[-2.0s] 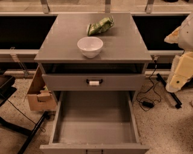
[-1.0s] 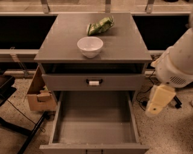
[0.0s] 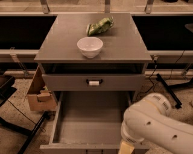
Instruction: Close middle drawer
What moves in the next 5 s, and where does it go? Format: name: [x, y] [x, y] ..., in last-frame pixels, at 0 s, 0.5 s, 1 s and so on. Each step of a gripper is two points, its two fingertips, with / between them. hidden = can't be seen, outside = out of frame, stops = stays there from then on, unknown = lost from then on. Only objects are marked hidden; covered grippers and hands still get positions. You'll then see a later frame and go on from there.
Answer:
gray drawer with black handle: [95, 120] [95, 120] [95, 120] [95, 120] [95, 120] [95, 120] [95, 120] [95, 117] [95, 113] [95, 109] [95, 104]
robot gripper: [127, 122]/[121, 153] outside outside outside outside outside outside outside [120, 143]/[111, 152] [119, 138]/[109, 146] [117, 131]/[107, 139]

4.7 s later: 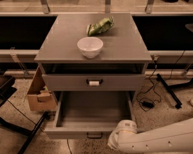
gray drawer with black handle: [95, 108] [95, 102] [95, 100] [95, 99] [95, 96] [94, 92] [95, 89] [95, 86] stops
robot gripper: [119, 136]/[109, 144] [116, 128]/[106, 136] [112, 126]/[102, 133] [110, 125]/[100, 131] [109, 120]/[100, 126] [109, 114]/[100, 121] [110, 110]/[101, 116] [111, 106]/[102, 111] [112, 105]/[103, 109] [112, 105]/[103, 111] [112, 108]/[103, 114]

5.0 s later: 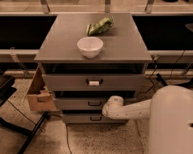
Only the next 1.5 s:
robot gripper: [112, 108]/[103, 114] [116, 115]/[106, 123] [122, 122]/[112, 132] [134, 119]/[128, 132]

